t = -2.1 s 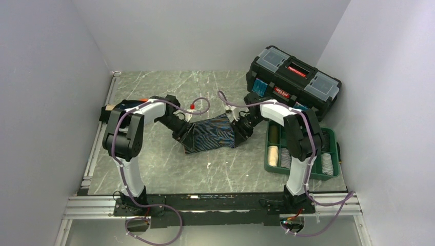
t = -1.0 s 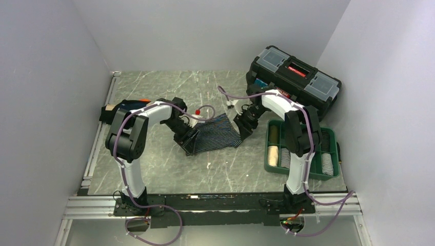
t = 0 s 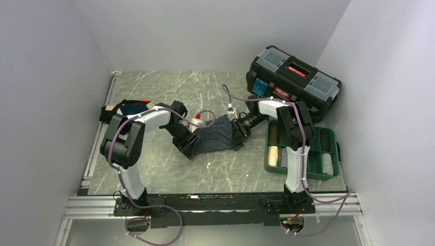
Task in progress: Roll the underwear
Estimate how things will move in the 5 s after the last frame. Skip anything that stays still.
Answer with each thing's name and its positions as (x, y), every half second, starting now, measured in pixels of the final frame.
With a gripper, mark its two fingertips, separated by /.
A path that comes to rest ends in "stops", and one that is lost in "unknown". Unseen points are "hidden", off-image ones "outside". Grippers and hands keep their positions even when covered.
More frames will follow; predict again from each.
navy striped underwear: (215, 136) (215, 136) (215, 136) (215, 136) (215, 136) (215, 136) (215, 136) (214, 136) (215, 133) (218, 128) (220, 126)
robot's left gripper: (186, 153)/(191, 159) (181, 159)/(187, 166) (184, 151)/(188, 160) (194, 155)/(197, 162) (194, 157)/(197, 163) (194, 157)/(198, 163) (194, 145)/(198, 154) (178, 132)/(184, 141) (169, 131)/(176, 140) (163, 131)/(170, 139) (157, 127)/(166, 133)
robot's right gripper: (231, 146)/(233, 145) (234, 146)/(238, 144) (233, 134)/(237, 131) (227, 129)/(230, 127) (226, 128)/(231, 127) (229, 124)/(234, 122) (235, 127)/(238, 123) (233, 146)/(237, 140) (234, 137)/(239, 132) (237, 118)/(243, 110) (222, 109)/(229, 100)

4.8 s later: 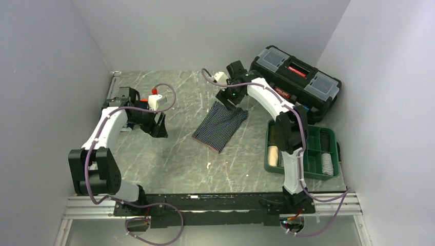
navy striped underwear: (220, 126) (219, 127) (218, 127) (210, 133) (204, 139) (201, 143) (200, 144) (199, 144) (202, 148) (206, 152) (207, 152)
robot's left gripper: (159, 129)/(168, 135) (150, 124)/(160, 129) (143, 126)/(154, 129) (129, 129)/(141, 131) (124, 130)/(136, 132) (133, 128)/(142, 130) (164, 131)/(171, 135) (168, 132)/(174, 134) (181, 139)/(185, 141) (190, 143)/(195, 146) (181, 147)/(189, 151)
robot's right gripper: (229, 110)/(235, 100) (213, 115)/(221, 109) (205, 118)/(212, 113) (188, 131)/(193, 124) (183, 165)/(184, 155) (195, 161)/(195, 148) (208, 171)/(206, 160) (207, 173)/(205, 163) (224, 174)/(223, 164) (227, 173)/(226, 162) (228, 169)/(228, 157)

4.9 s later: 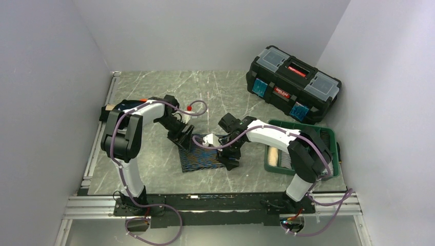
robot's left gripper: (181, 147)/(189, 151) (179, 142)/(187, 148) (175, 136)/(184, 144) (173, 136)/(182, 143) (168, 138)/(177, 149) (171, 146)/(177, 160) (188, 158)/(188, 174) (188, 166)/(188, 175) (190, 170)/(190, 170) (189, 178)/(189, 178) (190, 160)/(190, 160)
robot's right gripper: (228, 169)/(227, 158) (232, 170)/(232, 159) (230, 167)/(230, 160) (229, 168)/(229, 161) (229, 163)/(229, 162) (229, 166)/(229, 165) (230, 161)/(230, 160) (230, 161)/(231, 160) (231, 163)/(231, 163) (236, 172)/(236, 171) (234, 156)/(234, 155)

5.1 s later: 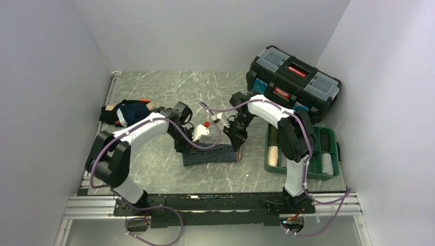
robot's left gripper: (189, 155)/(189, 155) (189, 149)/(189, 149) (188, 148)/(188, 148) (189, 146)/(189, 146) (189, 146)/(189, 146) (188, 142)/(189, 143) (186, 136)/(188, 139) (177, 123)/(182, 127) (186, 142)/(188, 144) (190, 146)/(191, 147) (188, 147)/(191, 148)
robot's right gripper: (235, 150)/(235, 150) (234, 151)/(234, 150) (233, 148)/(233, 147) (233, 148)/(233, 145) (234, 145)/(235, 140) (237, 142)/(238, 137) (237, 144)/(238, 139) (234, 147)/(235, 141) (227, 154)/(227, 151) (227, 157)/(228, 154) (229, 154)/(229, 150)

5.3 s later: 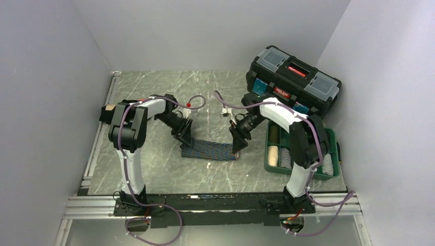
navy striped underwear: (210, 150) (212, 141) (214, 133) (214, 133) (214, 133) (215, 133) (219, 134) stops
robot's left gripper: (189, 145)/(193, 145) (197, 125)/(201, 127) (210, 109)/(217, 119) (190, 86)/(204, 97) (158, 109)/(173, 120) (153, 113)/(169, 124) (153, 113)/(169, 124) (153, 112)/(169, 123) (156, 113)/(171, 123) (151, 114)/(167, 123) (150, 115)/(167, 124)
robot's right gripper: (233, 152)/(233, 147) (239, 153)/(240, 146) (241, 149)/(243, 140) (238, 141)/(240, 132) (213, 121)/(216, 115) (207, 123)/(210, 120) (213, 125)/(217, 123) (220, 124)/(226, 119) (219, 142)/(222, 130) (223, 157)/(224, 143) (225, 162)/(224, 149)

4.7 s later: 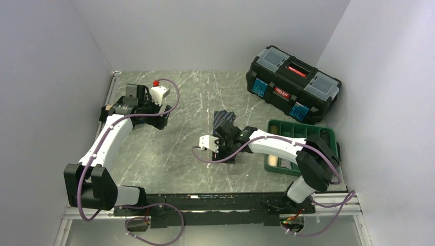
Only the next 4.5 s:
robot's left gripper: (150, 114)/(167, 123) (151, 115)/(167, 124) (151, 116)/(166, 125) (152, 119)/(167, 128) (163, 129)/(175, 142) (200, 142)/(201, 161) (216, 149)/(214, 167) (218, 155)/(217, 165) (218, 161)/(218, 161) (219, 163)/(219, 163)
robot's right gripper: (225, 160)/(225, 147) (225, 162)/(225, 150) (225, 161)/(225, 154) (225, 160)/(225, 159) (223, 155)/(223, 154) (224, 158)/(224, 158) (224, 159)/(224, 159) (224, 159)/(224, 159) (225, 159)/(225, 159) (232, 146)/(232, 144)

